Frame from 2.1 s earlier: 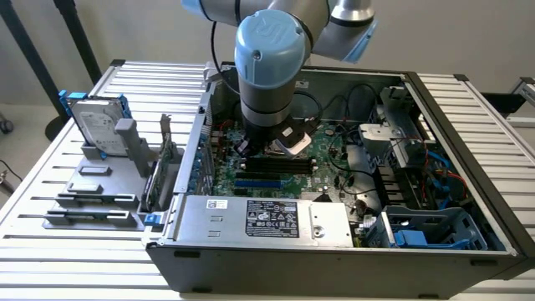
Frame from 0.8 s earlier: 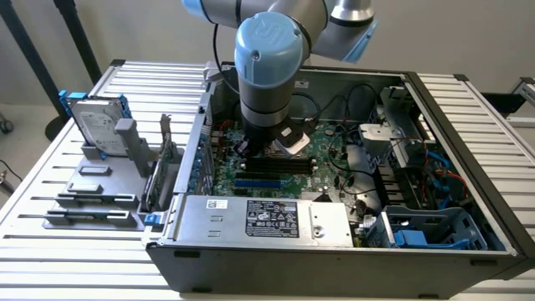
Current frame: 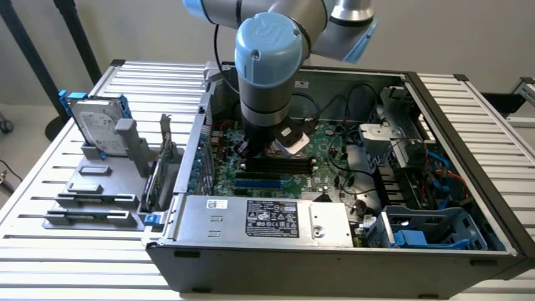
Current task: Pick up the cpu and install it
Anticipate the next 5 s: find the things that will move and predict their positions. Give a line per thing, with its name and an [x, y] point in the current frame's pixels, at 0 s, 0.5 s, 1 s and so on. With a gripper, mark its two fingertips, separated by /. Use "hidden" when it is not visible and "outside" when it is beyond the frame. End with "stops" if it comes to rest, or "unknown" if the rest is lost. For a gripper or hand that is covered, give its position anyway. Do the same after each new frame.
gripper: [263, 152]/[263, 152] [263, 152]/[263, 152] [263, 153]/[263, 153] [263, 152]/[263, 152] [263, 148]/[263, 147] [263, 143]/[263, 143] [262, 140]/[262, 140] [262, 138]/[262, 138] [261, 136]/[261, 136] stops

